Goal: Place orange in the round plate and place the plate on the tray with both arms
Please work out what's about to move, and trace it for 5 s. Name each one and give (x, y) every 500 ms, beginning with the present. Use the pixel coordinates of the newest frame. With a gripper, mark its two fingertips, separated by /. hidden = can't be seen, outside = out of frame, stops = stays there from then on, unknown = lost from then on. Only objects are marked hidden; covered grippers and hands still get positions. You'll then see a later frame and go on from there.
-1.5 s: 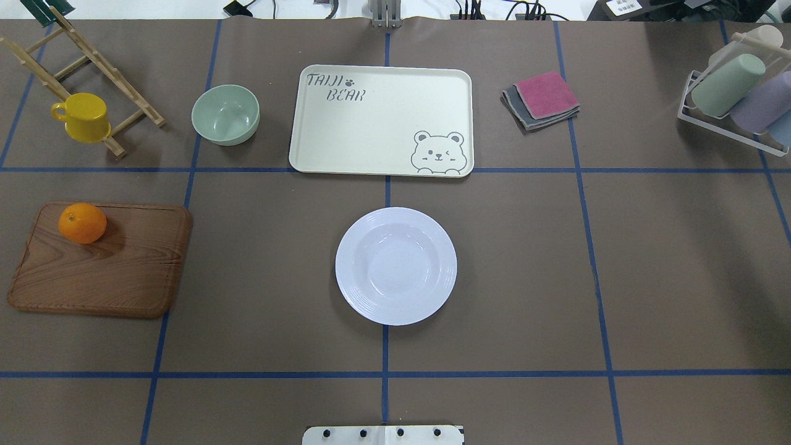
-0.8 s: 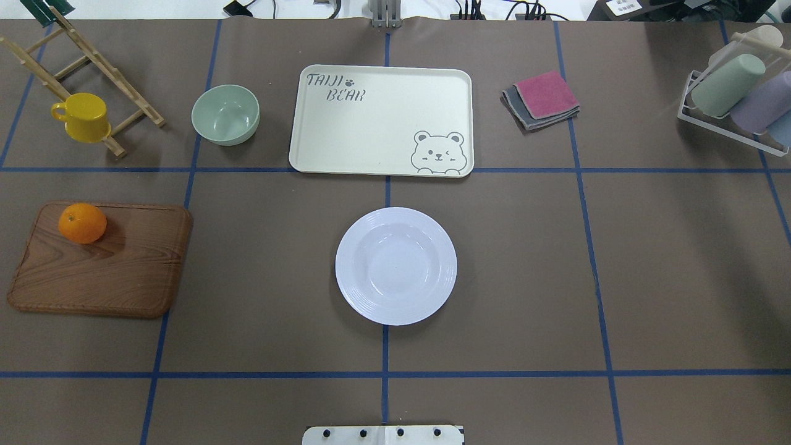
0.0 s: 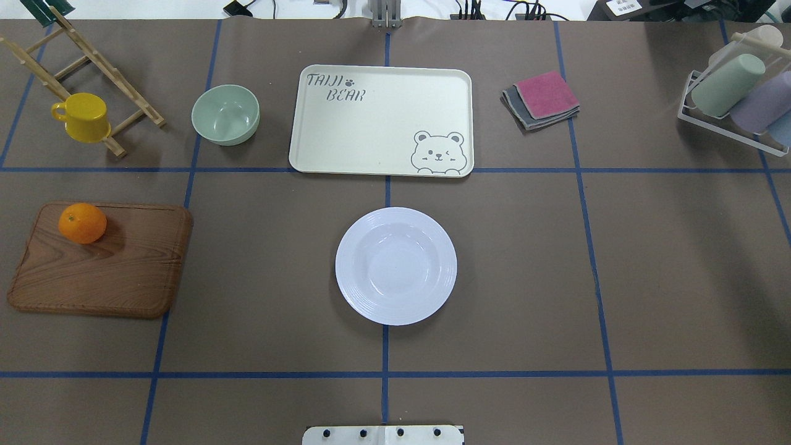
orange: (83, 222) (83, 222) (83, 222) (83, 222) (83, 222) (83, 222) (83, 222) (84, 224) (86, 225) (86, 225) (99, 218)
robot's left gripper: outside outside outside outside/(33, 187) (40, 181)/(75, 206) (56, 195)/(88, 220) (63, 205)/(94, 230) (61, 206)/(93, 230) (67, 213)/(99, 237) (67, 211)/(99, 235) (85, 205)/(112, 223)

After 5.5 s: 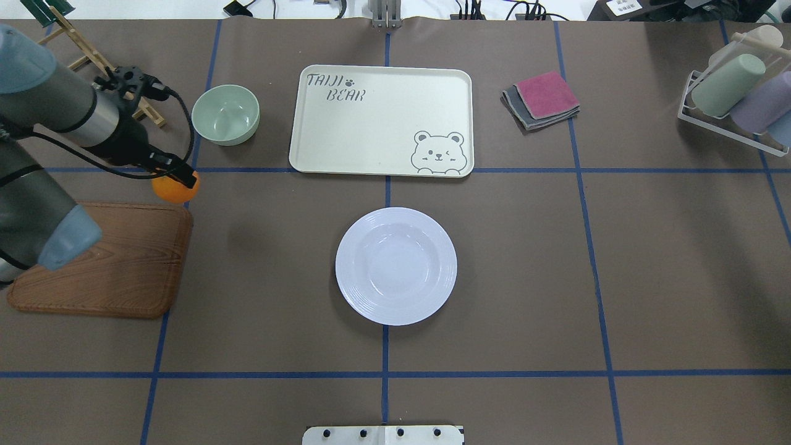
orange: (176, 184) (246, 207) (317, 229) (388, 251) (393, 258) (397, 254) stops
robot's left gripper: (161, 174)/(191, 185) (274, 191)/(310, 196) (355, 216)/(392, 221) (373, 242)/(409, 248) (375, 249)/(412, 255) (372, 251)/(418, 260) (351, 237)/(399, 246) (275, 205)/(319, 219) (183, 161)/(224, 181) (148, 148)/(187, 168) (146, 150)/(185, 169)
robot's right gripper: outside outside outside outside outside outside (776, 163)/outside (610, 186)/(649, 177) (478, 209)/(518, 213) (445, 210)/(473, 230) (445, 223)/(463, 246)

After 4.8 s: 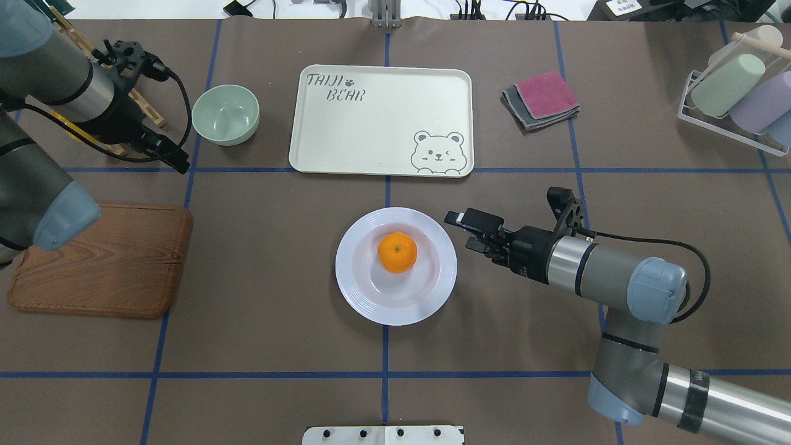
orange: (397, 252) (397, 252) (397, 252) (397, 252) (397, 252) (396, 252) (394, 251) (392, 251) (390, 249) (385, 246) (374, 241)
robot's right gripper: (446, 217)/(466, 241) (444, 232)/(460, 255) (458, 243)/(473, 267) (449, 259)/(465, 283) (437, 261)/(454, 284) (431, 255)/(446, 279) (425, 256)/(440, 279) (424, 261)/(436, 280) (423, 264)/(430, 274) (423, 265)/(426, 270) (424, 265)/(425, 266)

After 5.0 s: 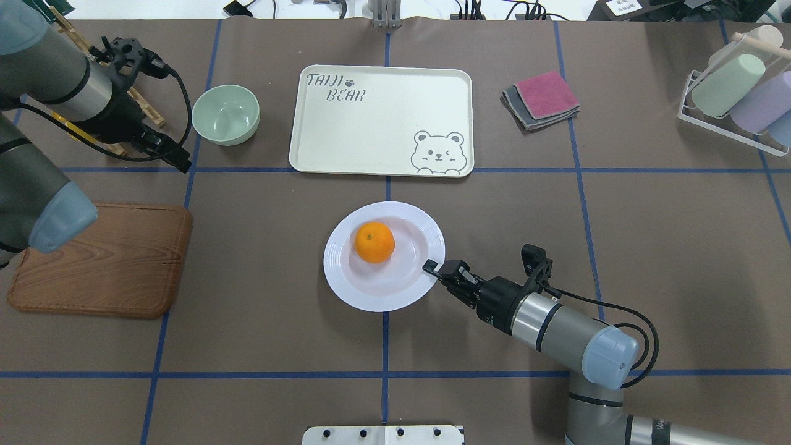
orange: (374, 242) (371, 225) (376, 177) (376, 130) (381, 100) (386, 104) (386, 111) stops
white round plate: (384, 256) (382, 241) (384, 194) (380, 144) (382, 112) (386, 117) (386, 124) stops
robot's right gripper: (424, 265)/(425, 266) (423, 255)/(424, 256) (427, 210)/(428, 211) (417, 150)/(417, 152) (406, 132)/(406, 133) (408, 143)/(408, 145) (408, 146)/(409, 154) (406, 146)/(413, 180) (420, 156)/(430, 191) (417, 173)/(447, 192) (498, 126)/(532, 135)

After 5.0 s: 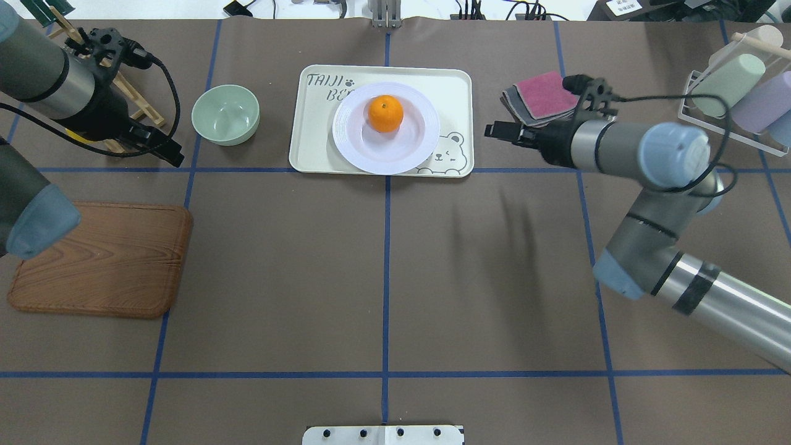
robot's left gripper: (136, 144)/(179, 162) (113, 137)/(152, 160) (37, 129)/(74, 159) outside/(29, 162) outside/(14, 164) outside outside outside outside outside outside
robot's right gripper: (490, 130)/(523, 140) (606, 123)/(640, 115) (699, 164)/(730, 147) (735, 180)/(765, 160) outside outside outside outside stops

